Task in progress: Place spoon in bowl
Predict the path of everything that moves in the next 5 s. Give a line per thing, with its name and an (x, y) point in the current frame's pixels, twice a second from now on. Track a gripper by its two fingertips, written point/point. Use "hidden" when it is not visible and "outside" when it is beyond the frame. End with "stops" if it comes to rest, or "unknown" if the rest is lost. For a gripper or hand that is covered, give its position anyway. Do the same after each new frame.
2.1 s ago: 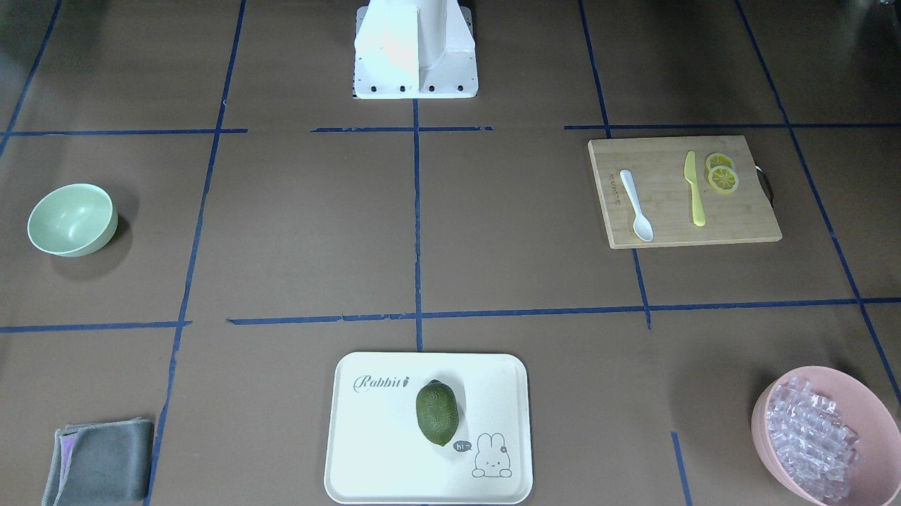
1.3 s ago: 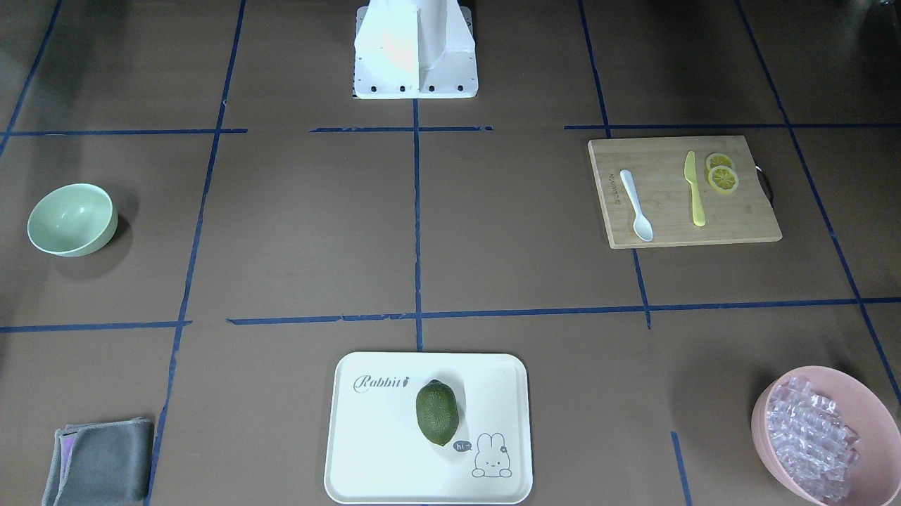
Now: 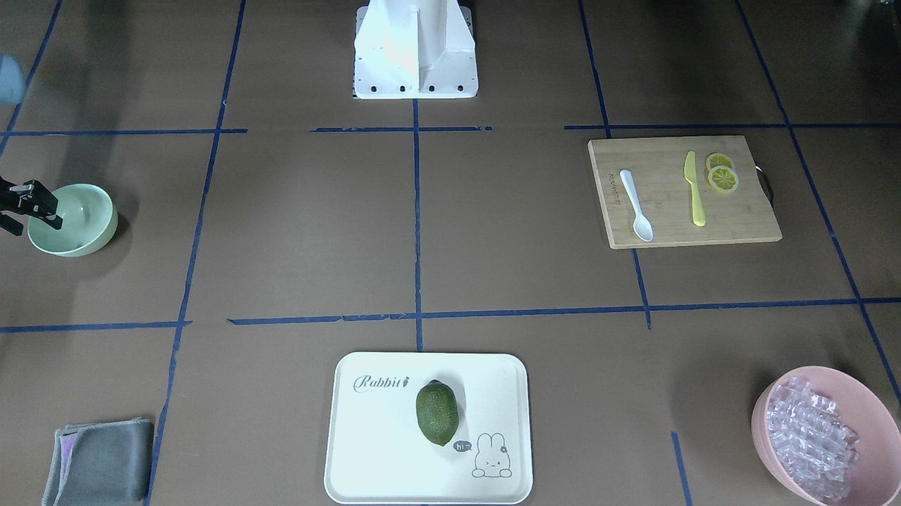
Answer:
mint green bowl: (72, 221) (160, 227) (248, 233) (337, 240) (371, 232) (399, 223) (425, 215) stops
robot's left gripper: outside outside outside outside outside outside outside outside outside outside/(878, 176) (854, 200)/(799, 189)
robot's right gripper: (58, 226)/(37, 229) (57, 229)/(54, 230) (151, 244)/(149, 244) (298, 232)/(295, 231) (383, 210)/(381, 210) (395, 200)/(393, 199) (394, 200)/(391, 199) (380, 219)/(345, 213) (212, 266)/(148, 270) outside outside

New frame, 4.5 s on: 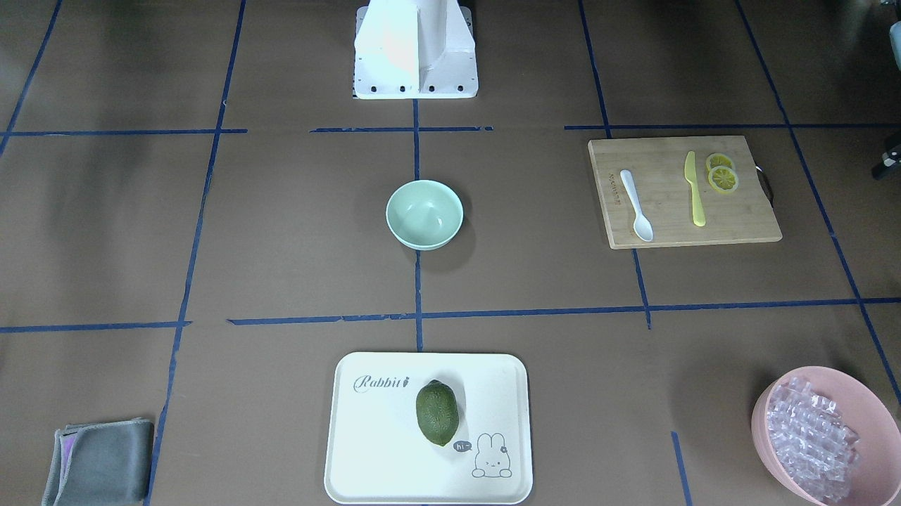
robot's left gripper: outside/(878, 176) (854, 200)/(799, 189) (752, 196)/(701, 195) (677, 194)/(630, 195) (661, 201)/(616, 202) (656, 199)/(612, 200) (648, 196)/(607, 196) (643, 194)/(614, 195) (647, 195)/(618, 196) (652, 197)/(625, 197) (652, 198)/(627, 198)

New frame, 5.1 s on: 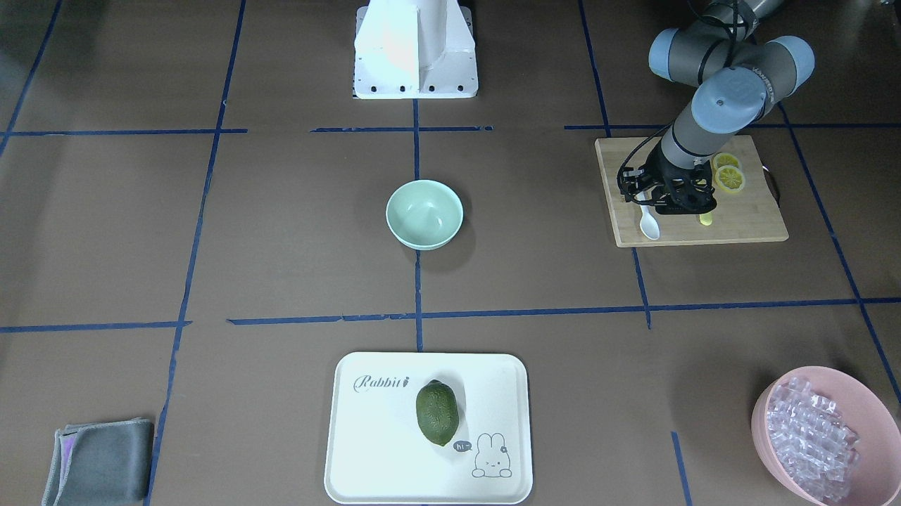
white plastic spoon: (643, 207) (643, 207) (626, 205) (574, 201) (522, 197) (474, 196) (431, 198) stops
robot's left gripper: (652, 198)/(627, 199) (645, 199)/(633, 199) (642, 198)/(633, 198) (619, 200)/(610, 199) (543, 195)/(534, 192) (463, 187)/(454, 183) (432, 189)/(423, 185) (446, 198)/(413, 183) (492, 220)/(446, 203) (609, 239)/(558, 224) (794, 233)/(739, 222)

